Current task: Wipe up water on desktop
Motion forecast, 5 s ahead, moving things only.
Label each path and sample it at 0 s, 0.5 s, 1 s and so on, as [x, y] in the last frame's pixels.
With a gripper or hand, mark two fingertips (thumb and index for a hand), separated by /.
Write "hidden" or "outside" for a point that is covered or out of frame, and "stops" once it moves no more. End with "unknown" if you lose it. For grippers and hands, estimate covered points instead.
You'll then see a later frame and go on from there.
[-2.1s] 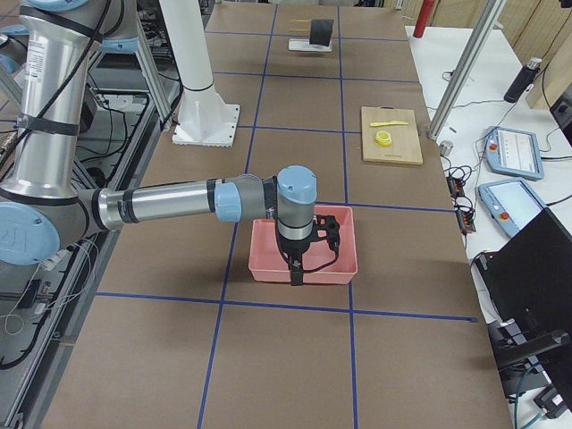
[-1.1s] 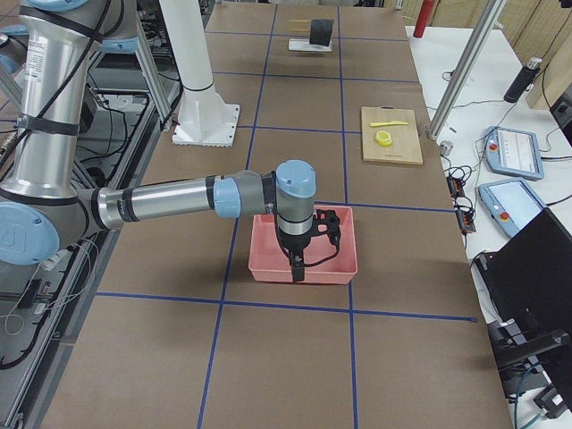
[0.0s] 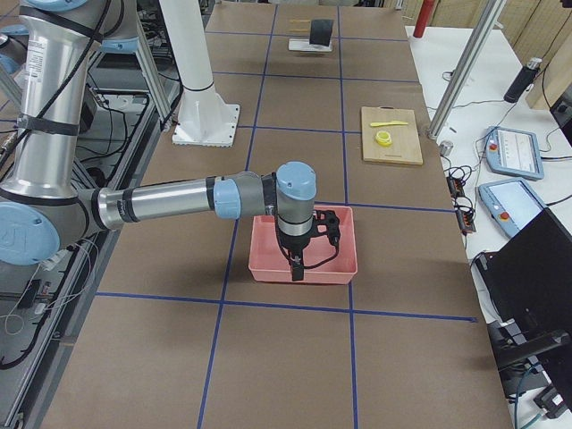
robot's left gripper: outside outside [339, 2]/[336, 7] [333, 15]/[332, 20] [331, 20]/[330, 23] [331, 21]/[330, 23] [330, 21]/[330, 24] [330, 22]/[330, 24] [330, 23]/[330, 23] stops

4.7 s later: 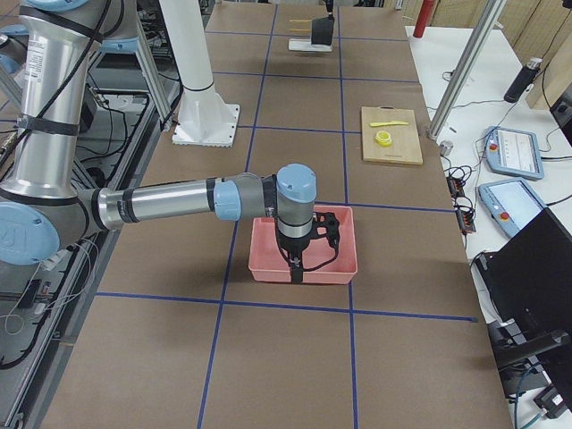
gray and red cloth: [322, 31] [328, 28] [334, 27] [337, 36] [340, 45] [343, 59] [344, 70] [343, 80] [342, 90] [331, 95] [322, 99]
robot's left gripper: [331, 22]/[331, 22] [333, 18]/[333, 18] [341, 14]/[341, 14] [347, 19]/[347, 19] [348, 32]/[348, 32] [352, 46]/[352, 46] [352, 59]/[353, 59] [352, 72]/[353, 72] [349, 74]/[350, 73] [335, 82]/[335, 82] [326, 85]/[326, 84]
robot's right gripper: [292, 252]/[295, 280] [292, 250]/[296, 279] [300, 236]/[307, 263] [311, 216]/[320, 243] [331, 189]/[336, 215] [341, 154]/[345, 176] [330, 127]/[338, 144] [320, 114]/[329, 128] [313, 112]/[322, 125] [312, 110]/[321, 123] [312, 107]/[321, 120]

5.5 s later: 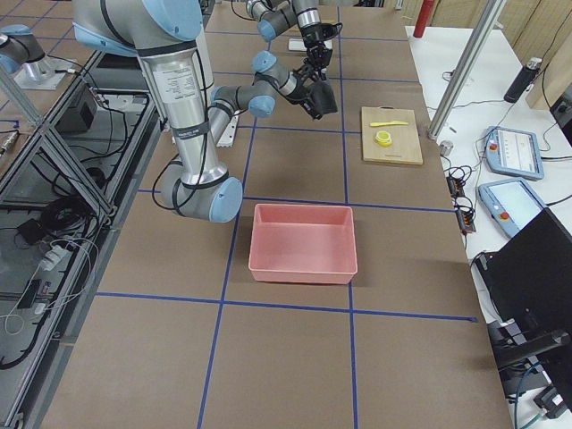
gray and red cloth: [324, 97] [324, 97] [324, 97] [324, 97] [318, 104] [313, 112] [315, 117] [317, 123] [316, 137] [314, 152] [313, 163]
robot's left gripper: [324, 82]/[325, 82] [324, 81]/[324, 80] [324, 81]/[324, 80] [327, 79]/[328, 79] [330, 74]/[341, 70] [339, 64]/[348, 63] [347, 47]/[348, 53] [356, 13]/[351, 24] outside outside outside
robot's right gripper: [314, 110]/[321, 118] [316, 112]/[319, 116] [317, 114]/[318, 114] [318, 114]/[318, 114] [318, 113]/[319, 113] [321, 114]/[321, 114] [324, 118]/[324, 118] [325, 123]/[325, 124] [328, 133]/[329, 133] [331, 144]/[331, 144] [317, 170]/[317, 170]

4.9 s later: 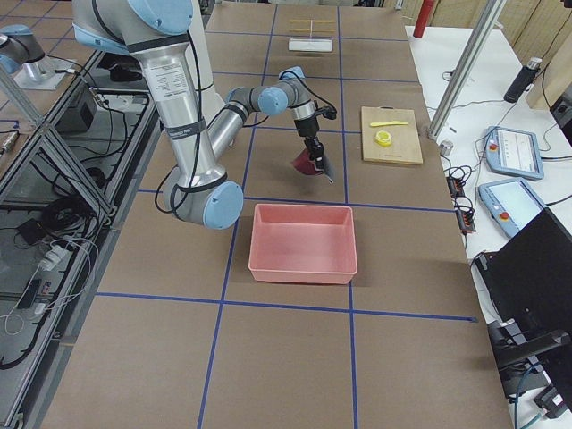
gray and red cloth: [313, 164] [311, 155] [309, 145] [307, 144] [305, 166] [304, 176] [307, 162] [310, 145] [312, 131] [304, 159] [300, 162]
hand on the right: outside outside outside outside outside [60, 59]/[56, 61] [49, 75]/[56, 78] outside outside outside outside
robot's right gripper: [320, 167]/[320, 167] [308, 180]/[308, 180] [307, 152]/[307, 152] [306, 140]/[306, 140] [300, 170]/[301, 170] [306, 185]/[306, 185] [307, 162]/[308, 162] [312, 129]/[312, 129] [306, 135]/[306, 136] [299, 163]/[299, 163] [298, 169]/[298, 169]

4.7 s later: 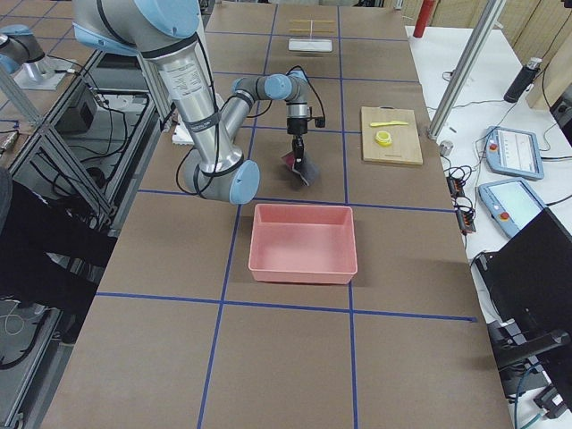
gray and red cloth: [301, 167] [300, 160] [308, 142] [315, 134] [316, 160] [316, 192] [316, 223] [317, 248] stops
robot's right gripper: [298, 169]/[298, 169] [299, 163]/[299, 163] [304, 132]/[304, 133] [312, 137]/[312, 137] [314, 161]/[314, 161] [311, 191]/[311, 192] [313, 220]/[313, 222] [310, 216]/[317, 231] [306, 238]/[312, 262] [295, 261]/[298, 289] [284, 279]/[285, 311]

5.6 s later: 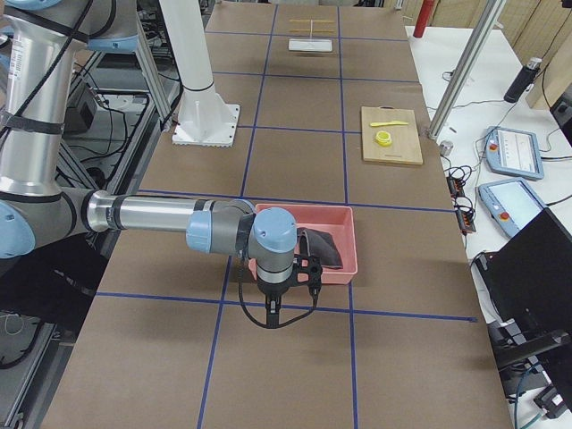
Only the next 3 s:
robot's right gripper: [274, 288]/[273, 321] [278, 281]/[278, 313] [279, 278]/[280, 310] [279, 278]/[280, 310] [279, 277]/[281, 309] [280, 275]/[282, 307] [280, 273]/[282, 304]

